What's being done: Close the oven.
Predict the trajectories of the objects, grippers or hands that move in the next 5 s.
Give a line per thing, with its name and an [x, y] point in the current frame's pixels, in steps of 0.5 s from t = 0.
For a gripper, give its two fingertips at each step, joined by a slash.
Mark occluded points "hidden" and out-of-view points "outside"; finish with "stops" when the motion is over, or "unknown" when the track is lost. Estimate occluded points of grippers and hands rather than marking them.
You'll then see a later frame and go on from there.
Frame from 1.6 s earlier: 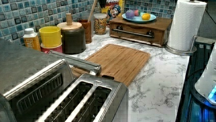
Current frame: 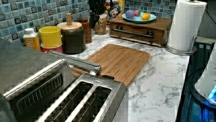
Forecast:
toaster oven door: [70, 67] [70, 67] [70, 67] [70, 67] [70, 67] [70, 67] [70, 66] [69, 65] [67, 61] [62, 58] [53, 56]
black robot gripper: [91, 29]/[93, 28] [87, 39]/[89, 39] [83, 50]/[85, 50] [80, 57]/[82, 57] [78, 61]/[80, 61] [77, 64]/[79, 64] [76, 65]/[79, 65] [76, 62]/[78, 62] [72, 55]/[74, 55] [62, 51]/[65, 52] [52, 52]/[55, 52]

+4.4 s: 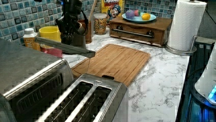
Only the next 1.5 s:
toaster oven door: [63, 59] [55, 57] [46, 56] [46, 57]
black robot gripper: [64, 52]/[67, 52] [54, 51]/[57, 51] [44, 55]/[47, 55] [38, 34]/[41, 34]

